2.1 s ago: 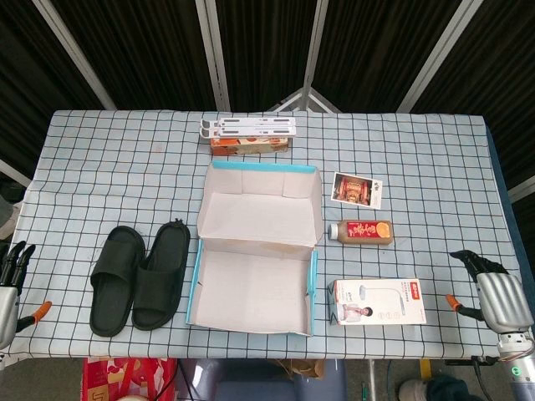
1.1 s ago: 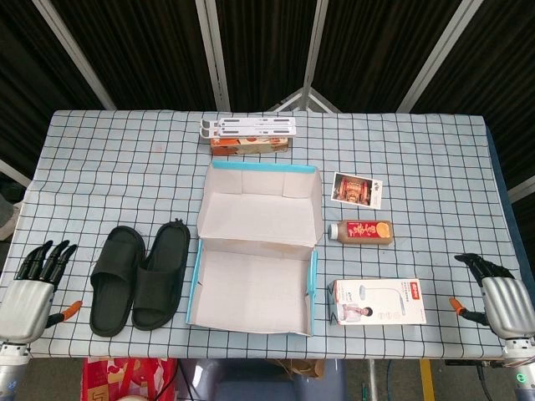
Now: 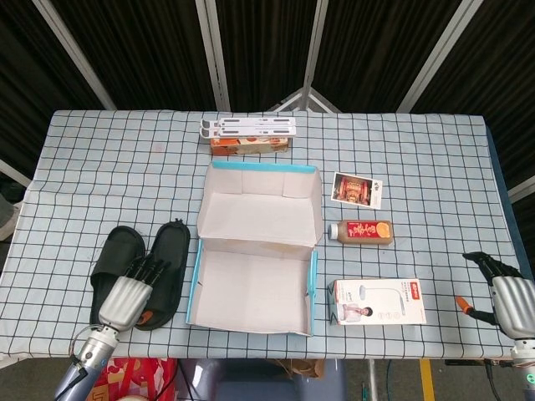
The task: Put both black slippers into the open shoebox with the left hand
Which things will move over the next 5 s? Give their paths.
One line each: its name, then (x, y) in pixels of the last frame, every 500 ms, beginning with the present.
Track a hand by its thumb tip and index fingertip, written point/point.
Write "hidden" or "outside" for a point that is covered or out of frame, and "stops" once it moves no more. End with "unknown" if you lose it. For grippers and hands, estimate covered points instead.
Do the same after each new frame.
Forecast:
black slipper: (160, 276) (160, 276) (159, 276) (155, 260) (148, 229) (219, 256) (245, 273) (237, 268) (237, 260) (246, 259) (251, 259)
left robot hand: (151, 312)/(169, 263) (153, 310)/(169, 266) (150, 307)/(162, 270) (143, 292)/(157, 258) (135, 264)/(150, 239) (182, 274)/(224, 269) (204, 281)/(250, 287) (199, 275)/(243, 282) (199, 266)/(243, 275) (210, 263)/(253, 274) (216, 262)/(258, 275)

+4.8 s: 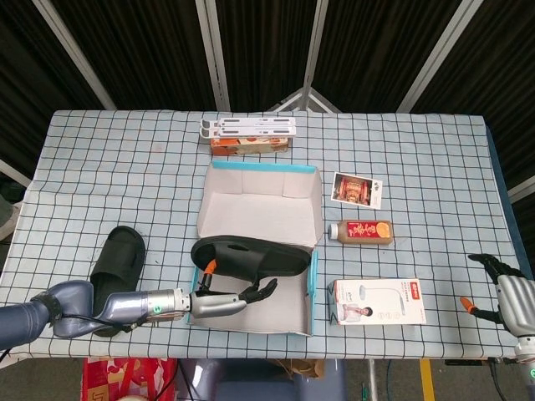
left robot hand: (215, 261)/(257, 273) (218, 265)/(259, 278) (215, 263)/(255, 275) (224, 259)/(265, 270) (222, 264)/(264, 277) (222, 262)/(268, 278) (221, 263)/(271, 285) (215, 262)/(267, 286) (209, 261)/(265, 283) (212, 269)/(265, 283) (213, 280)/(259, 287)

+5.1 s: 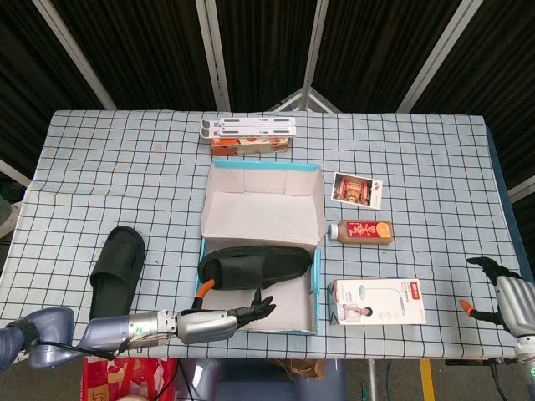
left robot hand: (213, 282)/(258, 288) (185, 277)/(219, 261) (89, 274)/(114, 237) (94, 280)/(95, 227) (104, 273)/(100, 219) (106, 276)/(107, 222) (110, 277)/(114, 226) (113, 276)/(115, 231) (113, 277)/(116, 235) (111, 277)/(114, 236) (106, 273)/(110, 232)

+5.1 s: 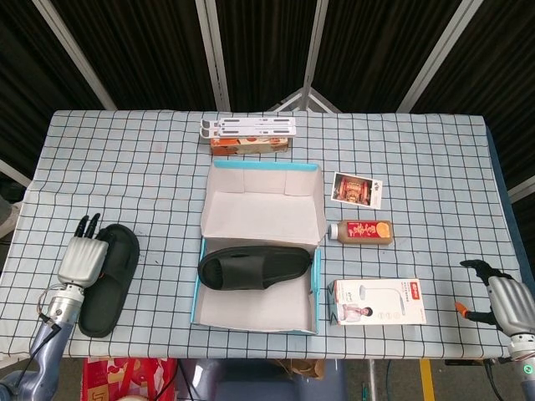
black slipper: (109, 280) (93, 262) (136, 240) (193, 259) (225, 279) (243, 283) (257, 285) (257, 302) (238, 316) (234, 312) (252, 296)
left robot hand: (104, 272)/(110, 231) (85, 256)/(93, 218) (131, 249)/(160, 218) (190, 274)/(239, 257) (223, 290)/(273, 283) (241, 292)/(288, 289) (256, 295)/(302, 293) (254, 312)/(299, 314) (237, 328)/(279, 324) (237, 323)/(275, 323) (259, 293)/(314, 301)
right robot hand: (456, 303)/(460, 263) (456, 303)/(460, 263) (457, 304)/(462, 263) (459, 303)/(464, 263) (460, 303)/(465, 263) stops

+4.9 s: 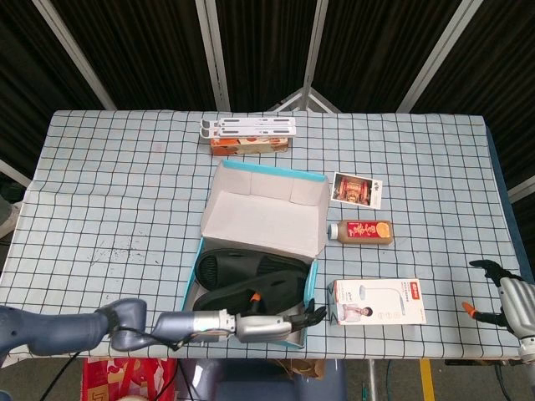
black slipper: (251, 297) (255, 290) (253, 289) (255, 289) (257, 293) stops
left robot hand: (258, 294)/(312, 300) (262, 290)/(323, 305) (254, 288)/(313, 302) (243, 285)/(299, 302) (233, 283)/(282, 284) (238, 285)/(270, 252) (251, 292)/(271, 252) (253, 298)/(267, 263) (254, 302)/(260, 268) (250, 300)/(257, 268) (254, 298)/(269, 266)

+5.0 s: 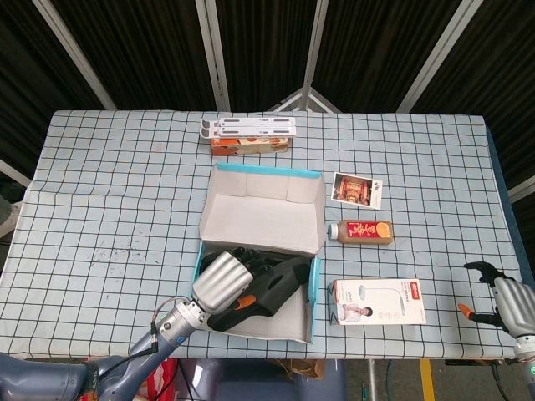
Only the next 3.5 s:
left robot hand: (254, 298)/(269, 266) (275, 292)/(284, 261) (289, 293)/(304, 266) (289, 297)/(304, 269) (286, 300)/(300, 272) (284, 300)/(304, 273) (237, 292)/(262, 256) (101, 277)/(100, 231)

